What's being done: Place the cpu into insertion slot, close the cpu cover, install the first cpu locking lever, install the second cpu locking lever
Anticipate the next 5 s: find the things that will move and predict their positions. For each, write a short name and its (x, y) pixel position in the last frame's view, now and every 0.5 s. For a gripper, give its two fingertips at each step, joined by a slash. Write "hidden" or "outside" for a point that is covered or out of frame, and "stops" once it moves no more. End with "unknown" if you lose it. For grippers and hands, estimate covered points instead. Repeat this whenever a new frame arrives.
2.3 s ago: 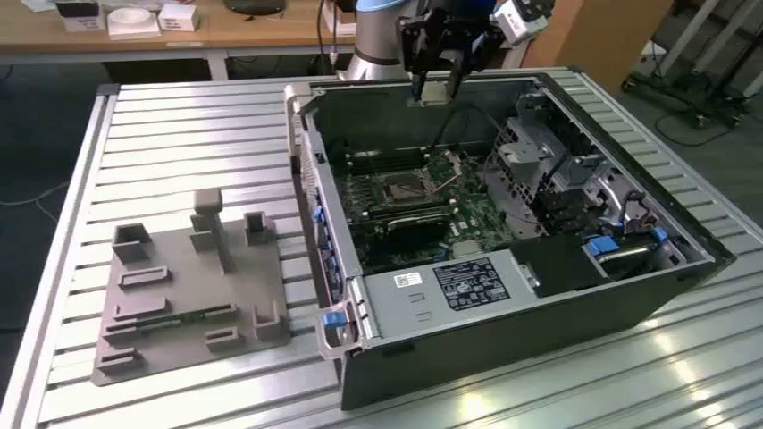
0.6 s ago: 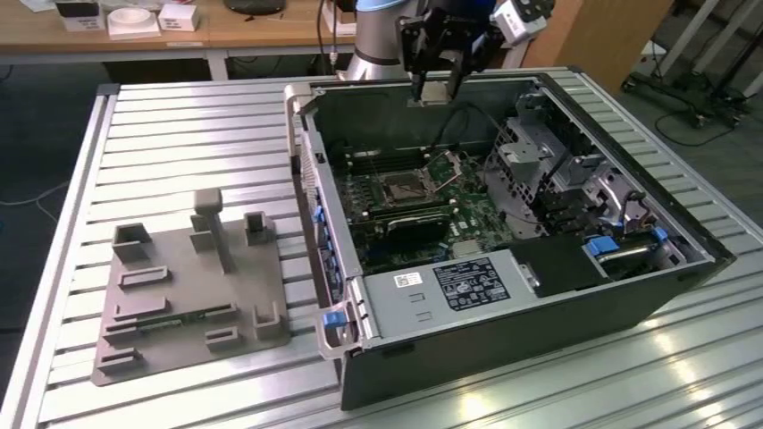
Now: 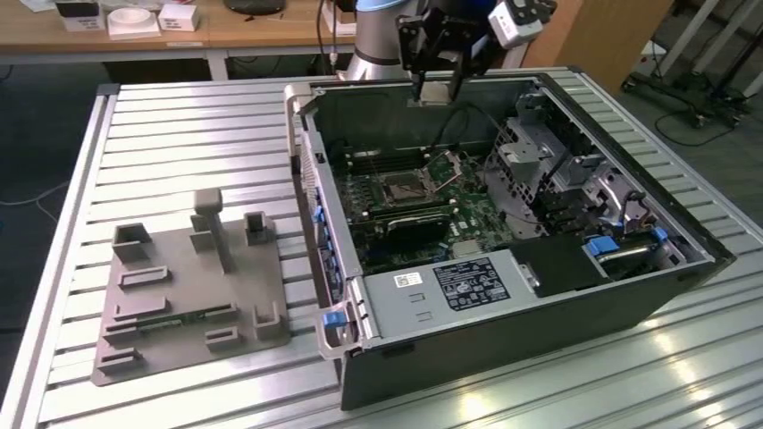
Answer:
silver cpu chip: (434, 93) (434, 96) (434, 98) (433, 100) (430, 102) (429, 104) (427, 106) (425, 108) stops
gripper: (447, 105)/(418, 103) (448, 107)/(418, 104) (449, 111)/(419, 105) (448, 113)/(418, 106) (444, 114)/(414, 107) (444, 117)/(415, 109) (444, 121)/(416, 111) (440, 122)/(412, 111) stops

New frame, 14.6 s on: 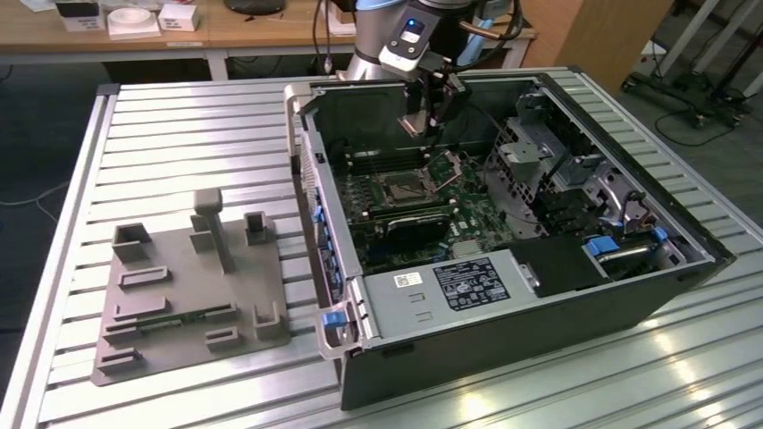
silver cpu chip: (415, 123) (415, 123) (415, 125) (415, 129) (414, 135) (413, 138) (411, 141) stops
gripper: (430, 142)/(415, 123) (430, 142)/(415, 124) (430, 144)/(414, 125) (429, 147)/(413, 129) (428, 152)/(412, 133) (427, 155)/(412, 137) stops

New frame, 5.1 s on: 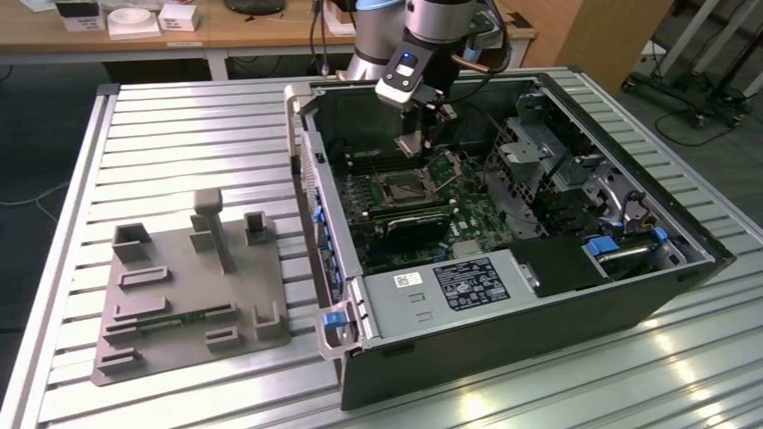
silver cpu chip: (410, 144) (410, 144) (410, 145) (408, 150) (407, 153) (406, 156) (406, 159) (406, 162) (406, 165) (406, 168) (406, 172)
gripper: (425, 161)/(410, 142) (425, 161)/(410, 142) (425, 162)/(410, 143) (423, 166)/(409, 147) (421, 170)/(409, 151) (418, 172)/(406, 153) (416, 175)/(404, 156) (414, 178)/(404, 159) (415, 182)/(406, 162) (417, 185)/(408, 166) (415, 188)/(406, 169)

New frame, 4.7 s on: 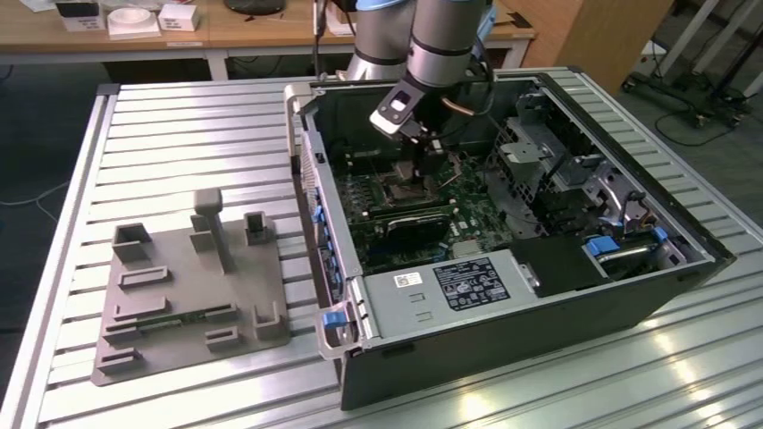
silver cpu chip: (407, 169) (406, 174) (405, 178) (405, 180) stops

